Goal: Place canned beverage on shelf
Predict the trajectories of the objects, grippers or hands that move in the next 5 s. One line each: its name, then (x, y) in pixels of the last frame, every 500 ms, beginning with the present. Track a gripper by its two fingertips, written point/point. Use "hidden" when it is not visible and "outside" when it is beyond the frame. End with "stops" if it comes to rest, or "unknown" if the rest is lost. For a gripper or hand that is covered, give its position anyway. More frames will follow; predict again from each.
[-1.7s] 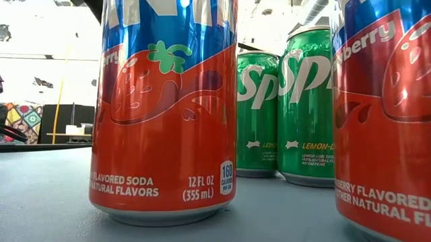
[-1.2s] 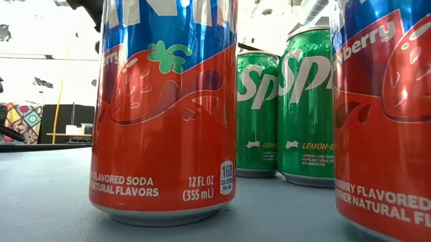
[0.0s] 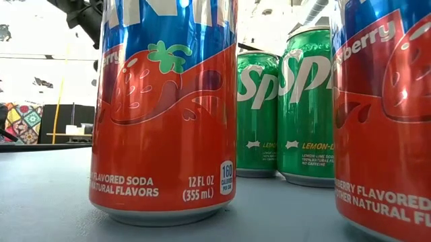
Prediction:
gripper: (128, 91)/(145, 81) (130, 94)/(147, 84) (133, 92)/(150, 82) (135, 89)/(152, 79) (135, 86)/(152, 76) (136, 80)/(153, 70) (142, 66)/(159, 56) (148, 54)/(165, 44) outside outside outside

